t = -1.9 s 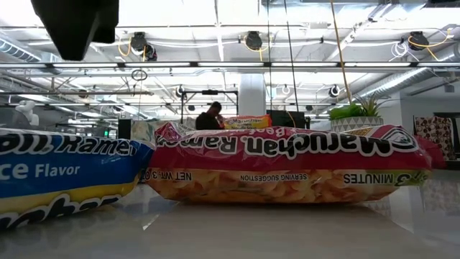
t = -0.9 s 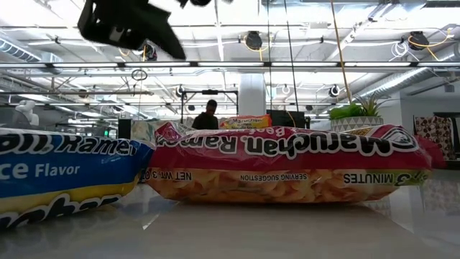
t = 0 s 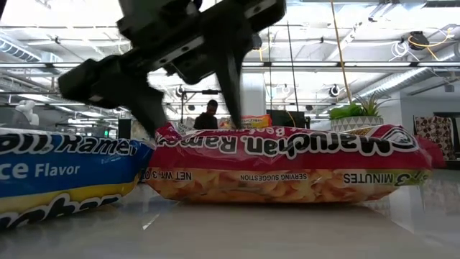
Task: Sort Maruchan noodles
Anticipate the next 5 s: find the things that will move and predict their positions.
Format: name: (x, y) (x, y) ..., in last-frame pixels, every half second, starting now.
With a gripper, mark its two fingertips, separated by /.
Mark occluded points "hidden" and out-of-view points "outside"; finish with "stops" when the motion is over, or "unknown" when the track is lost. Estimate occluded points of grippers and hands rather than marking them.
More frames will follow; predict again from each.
red Maruchan beef ramen packet: (289, 164) (297, 172) (317, 165) (360, 118) (395, 62) (410, 10) (405, 3) (396, 4) (388, 3) (383, 3) (381, 4)
robot's left gripper: (179, 160)/(237, 135) (181, 181)/(221, 161) (225, 151)/(226, 150) (286, 95)/(286, 95) (333, 51)/(333, 51) outside outside outside outside outside outside
robot's right gripper: outside outside outside outside outside outside outside outside outside outside/(390, 14) outside/(377, 7)

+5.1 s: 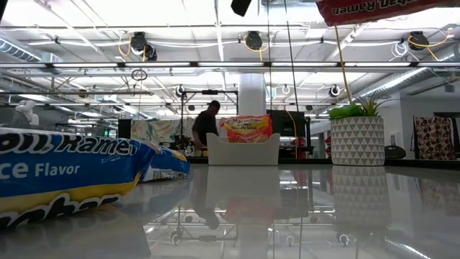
robot's right gripper: outside/(377, 6) outside/(377, 0) outside outside outside outside outside outside outside outside outside

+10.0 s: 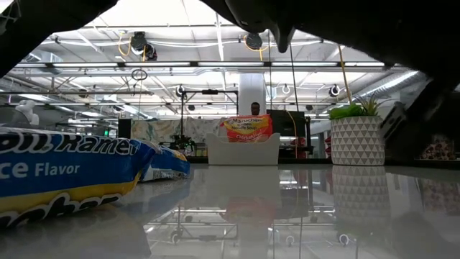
robot's left gripper: outside outside (399, 47)/outside (286, 123)/(329, 102) (252, 107)/(297, 91) (197, 94)/(220, 89) (198, 109)/(214, 105) (205, 112)/(220, 108) (202, 110)/(216, 107) (160, 123)/(168, 124) (89, 134)/(113, 125)
robot's right gripper: outside outside outside outside/(420, 1) (432, 1)/(418, 16) outside/(410, 14) outside/(409, 10) outside/(408, 1) outside outside outside

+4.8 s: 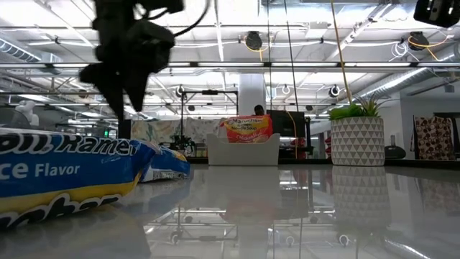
blue and yellow Maruchan ramen packet: (138, 163) (138, 163) (138, 163) (138, 163) (138, 163) (138, 163) (150, 145) (155, 139) (154, 141) (150, 140) (144, 140)
robot's left gripper: (121, 120)/(138, 113) (86, 140)/(109, 132) (108, 156)/(130, 145) (106, 174)/(125, 165) (119, 168)/(126, 163) (124, 166)/(125, 165) (176, 112)/(176, 112) (186, 99)/(186, 99) (180, 109)/(180, 108) stops
robot's right gripper: outside outside outside/(366, 1) outside/(351, 1) outside outside outside/(327, 3) (275, 39)/(281, 54) (223, 67)/(237, 103) (195, 88)/(213, 130) (165, 108)/(190, 140)

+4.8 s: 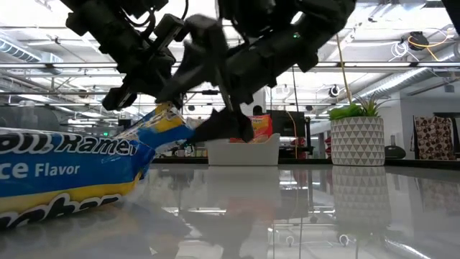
blue and yellow Maruchan ramen packet: (146, 139) (145, 139) (146, 138) (149, 137) (151, 136) (160, 121) (193, 55) (219, 1) hidden hidden hidden
robot's left gripper: (181, 107)/(181, 107) (180, 106)/(180, 106) (180, 106)/(180, 106) (184, 104)/(184, 104) (189, 98)/(189, 98) (187, 95)/(191, 90) (179, 44)/(187, 12) (169, 20)/outside outside outside outside
robot's right gripper: (163, 93)/(186, 132) (166, 107)/(189, 136) (167, 107)/(185, 132) (168, 107)/(190, 141) (172, 109)/(185, 133) (173, 111)/(180, 125) (178, 52)/(182, 70) outside/(246, 0) outside outside outside

